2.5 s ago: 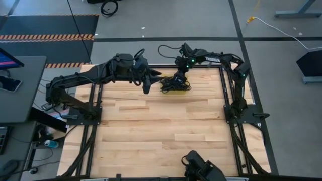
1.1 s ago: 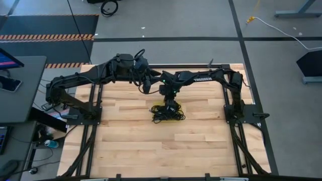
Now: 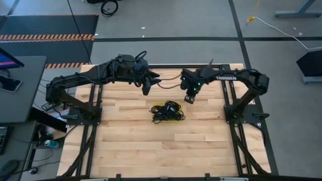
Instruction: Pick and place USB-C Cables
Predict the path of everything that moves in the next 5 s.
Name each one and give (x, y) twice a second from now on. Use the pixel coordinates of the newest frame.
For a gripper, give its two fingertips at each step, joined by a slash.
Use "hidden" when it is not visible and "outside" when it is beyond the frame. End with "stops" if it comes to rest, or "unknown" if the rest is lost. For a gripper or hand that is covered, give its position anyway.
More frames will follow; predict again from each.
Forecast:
robot's left gripper: (160, 75)/(161, 80) (160, 76)/(161, 80) (159, 77)/(160, 81) (159, 77)/(160, 81) (158, 78)/(160, 82) (151, 88)/(153, 93) (141, 86)/(143, 91) (135, 90)/(134, 96) (123, 101)/(121, 107) (122, 104)/(121, 109) (124, 104)/(122, 109)
robot's right gripper: (188, 96)/(188, 96) (180, 105)/(180, 105) (178, 105)/(178, 105) (177, 111)/(177, 111) (177, 110)/(177, 110) (190, 80)/(190, 80) (226, 71)/(226, 70) (242, 78)/(242, 77) (238, 82)/(238, 82) (227, 86)/(227, 85) (224, 87)/(224, 86)

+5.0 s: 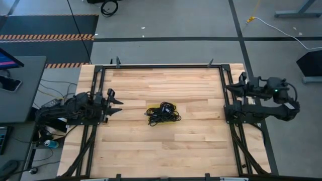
robot's left gripper: (123, 104)/(122, 109) (124, 104)/(122, 110) (124, 105)/(123, 110) (124, 102)/(123, 107) (125, 99)/(125, 103) stops
robot's right gripper: (224, 87)/(224, 86) (204, 95)/(204, 95) (203, 96)/(202, 96) (200, 98)/(200, 98) (200, 96)/(200, 96) stops

